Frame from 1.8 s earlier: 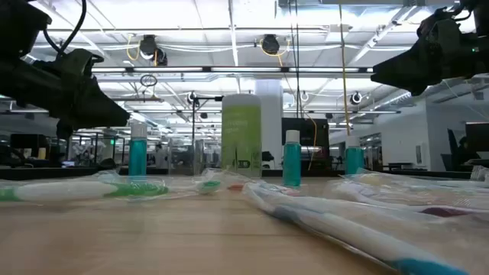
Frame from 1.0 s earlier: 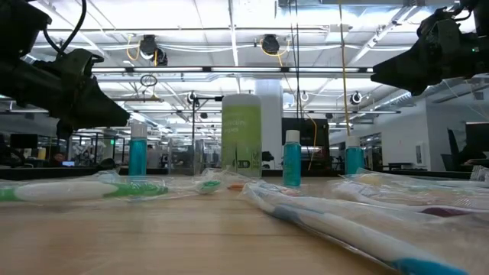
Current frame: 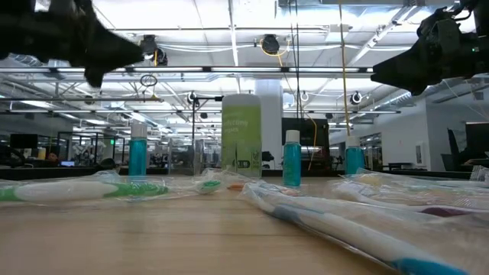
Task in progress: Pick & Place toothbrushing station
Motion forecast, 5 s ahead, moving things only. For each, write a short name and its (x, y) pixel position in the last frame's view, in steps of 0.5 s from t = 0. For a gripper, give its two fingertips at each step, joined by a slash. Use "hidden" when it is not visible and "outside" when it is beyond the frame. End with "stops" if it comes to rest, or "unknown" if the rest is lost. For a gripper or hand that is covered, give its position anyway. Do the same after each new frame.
robot's left gripper: (146, 52)/(145, 45) (149, 6)/outside (150, 7)/(150, 3) (146, 23)/(145, 17) (137, 53)/(135, 40) (128, 62)/(125, 45) (88, 63)/(91, 42) outside outside outside outside
robot's right gripper: (374, 69)/(372, 77) (373, 68)/(372, 80) (372, 71)/(371, 82) (374, 69)/(369, 81) (361, 30)/(354, 45) (354, 11)/(345, 28) (307, 33)/(304, 46) (297, 31)/(297, 43) (297, 29)/(298, 41) (296, 33)/(298, 45) (297, 38)/(298, 50)

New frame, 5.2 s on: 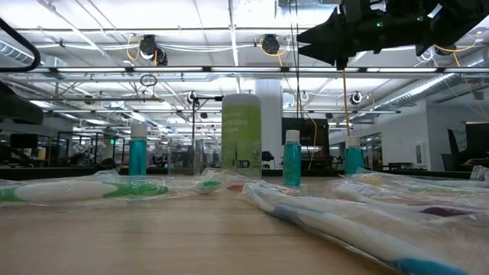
wrapped white toothbrush: hidden hidden (15, 154) (56, 98) (114, 52) (163, 44) (191, 68) (194, 108) (190, 131) (186, 137) (189, 140)
robot's left gripper: outside outside outside (83, 79)/(84, 79) (138, 34)/(138, 34) (181, 20)/(181, 20) (196, 54)/(196, 54) (200, 94)/(200, 94) (198, 116)/(198, 116) (191, 122)/(191, 122) (187, 125)/(193, 123)
robot's right gripper: (297, 38)/(298, 50) (296, 35)/(298, 47) (296, 35)/(298, 47) (298, 48)/(299, 60) (298, 49)/(299, 61) (298, 49)/(299, 62) (298, 50)/(299, 62) (298, 54)/(300, 66) stops

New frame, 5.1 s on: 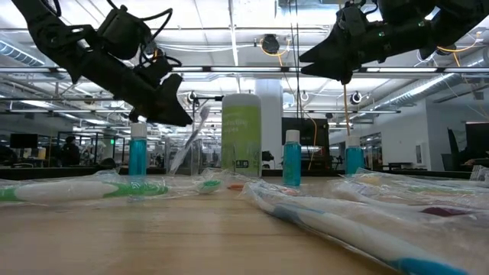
small blue mouthwash bottle: (138, 152) (138, 152) (138, 152) (138, 152) (138, 152) (141, 150) (159, 134) (192, 101) (204, 119) (198, 147) (197, 153)
robot's left gripper: (187, 123)/(192, 121) (178, 103)/(180, 96) (157, 111)/(157, 105) (146, 123)/(144, 115) (149, 138)/(147, 134) (148, 138)/(147, 135) (172, 106)/(172, 101) (199, 73)/(202, 70) (205, 108)/(209, 106) (200, 133)/(204, 132) (200, 142)/(204, 141)
robot's right gripper: (300, 59)/(301, 71) (303, 72)/(305, 83) (303, 72)/(305, 83) (303, 72)/(305, 83) (303, 71)/(305, 82) (303, 71)/(305, 82) (303, 71)/(305, 82) (301, 64)/(302, 75) stops

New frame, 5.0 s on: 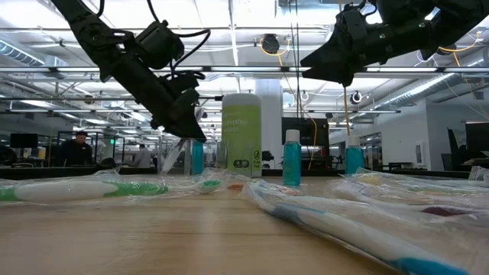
wrapped blue toothbrush: (419, 181) (419, 181) (419, 181) (419, 181) (419, 181) (419, 181) (417, 181) (392, 148) (334, 65) (284, 45) (249, 70)
robot's left gripper: (199, 142)/(204, 141) (197, 128)/(205, 125) (185, 79)/(186, 70) (158, 82)/(157, 73) (162, 79)/(161, 72) (162, 78)/(162, 73) (161, 78)/(160, 71) (161, 78)/(160, 72) (161, 78)/(160, 72) (162, 78)/(160, 71) (164, 74)/(163, 67)
robot's right gripper: (300, 63)/(302, 74) (301, 64)/(302, 75) (300, 65)/(301, 77) (300, 49)/(299, 67) (330, 83)/(333, 96) (391, 169)/(399, 170) (383, 190)/(388, 189) (373, 174)/(374, 174) (309, 29)/(309, 30) (272, 22)/(272, 22) (237, 45)/(238, 45)

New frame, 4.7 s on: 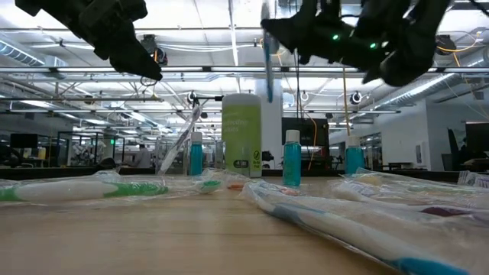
wrapped blue toothbrush: (267, 52) (237, 82) (235, 116) (229, 130) (225, 141) stops
wrapped blue and white toothbrush: (75, 181) (75, 181) (75, 181) (75, 181) (75, 181) (75, 181) (75, 181) (75, 181) (97, 153) (120, 125) (151, 84)
robot's left gripper: (162, 78)/(160, 71) (166, 72)/(164, 66) (166, 72)/(164, 66) (166, 72)/(164, 65) (166, 72)/(164, 65) (158, 78)/(158, 64) (126, 119)/(128, 103) (105, 179)/(113, 170) (109, 193)/(116, 188) (121, 175)/(122, 173) (180, 39)/(180, 39)
robot's right gripper: (260, 26)/(260, 26) (231, 56)/(231, 57) (224, 92)/(224, 93) (226, 111)/(228, 113) (223, 101)/(231, 106) (231, 69)/(238, 76) (236, 63)/(241, 71) stops

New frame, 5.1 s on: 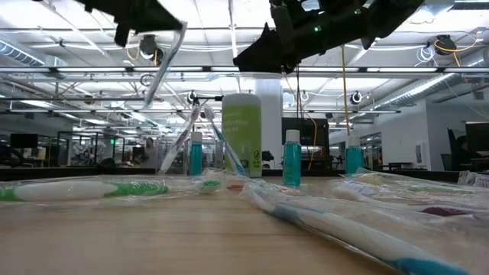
wrapped blue and white toothbrush: (165, 66) (180, 98) (180, 129) (182, 136) stops
robot's left gripper: (182, 26)/(182, 25) (195, 64)/(195, 64) (196, 92)/(196, 92) (194, 108)/(198, 107) (189, 96)/(197, 93) (178, 60)/(184, 56) (176, 67)/(182, 64) (177, 66)/(183, 62) (180, 65)/(185, 60) (179, 67)/(184, 62) (185, 53)/(190, 47)

